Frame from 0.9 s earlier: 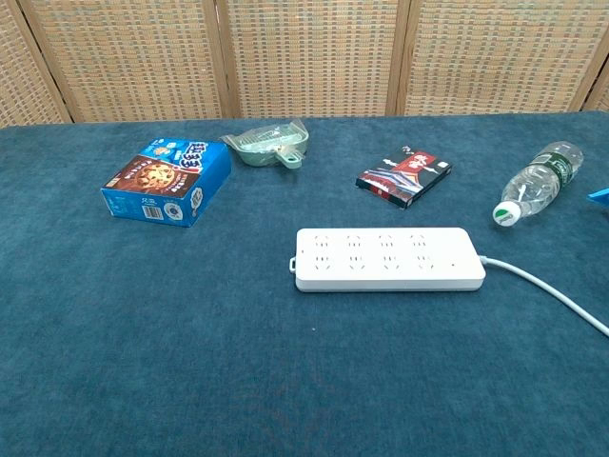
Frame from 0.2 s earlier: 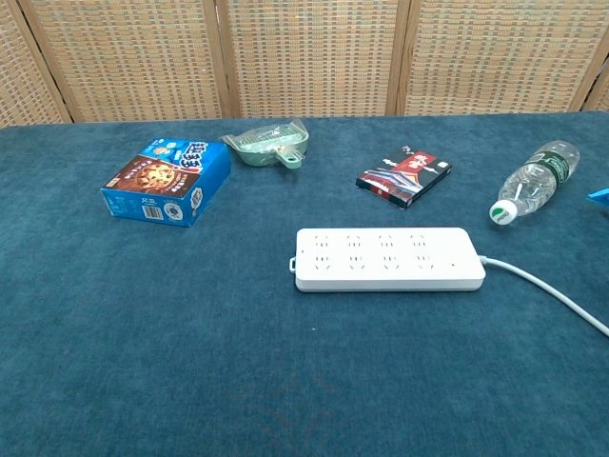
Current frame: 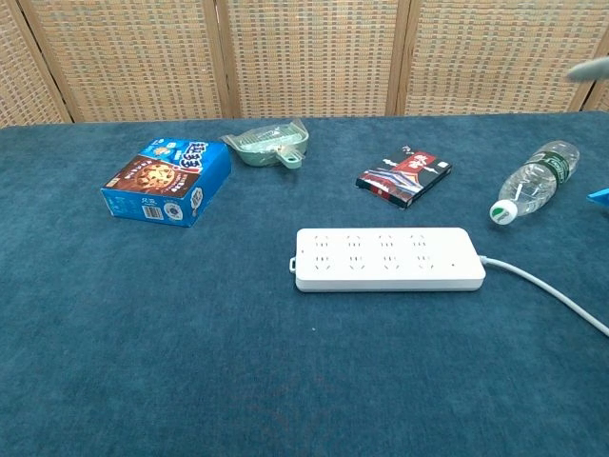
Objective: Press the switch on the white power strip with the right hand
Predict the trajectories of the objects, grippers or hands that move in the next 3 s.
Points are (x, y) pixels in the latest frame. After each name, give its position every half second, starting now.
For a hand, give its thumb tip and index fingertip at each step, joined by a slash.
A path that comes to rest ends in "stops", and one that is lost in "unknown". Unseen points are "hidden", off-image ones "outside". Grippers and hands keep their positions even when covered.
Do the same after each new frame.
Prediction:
five-fingered robot hand: (607, 129)/(568, 74) (510, 216)/(454, 208) (494, 245)/(444, 239) (495, 249)/(447, 246) (493, 253)/(447, 251) (487, 230)/(442, 228) (602, 102)/(556, 34)

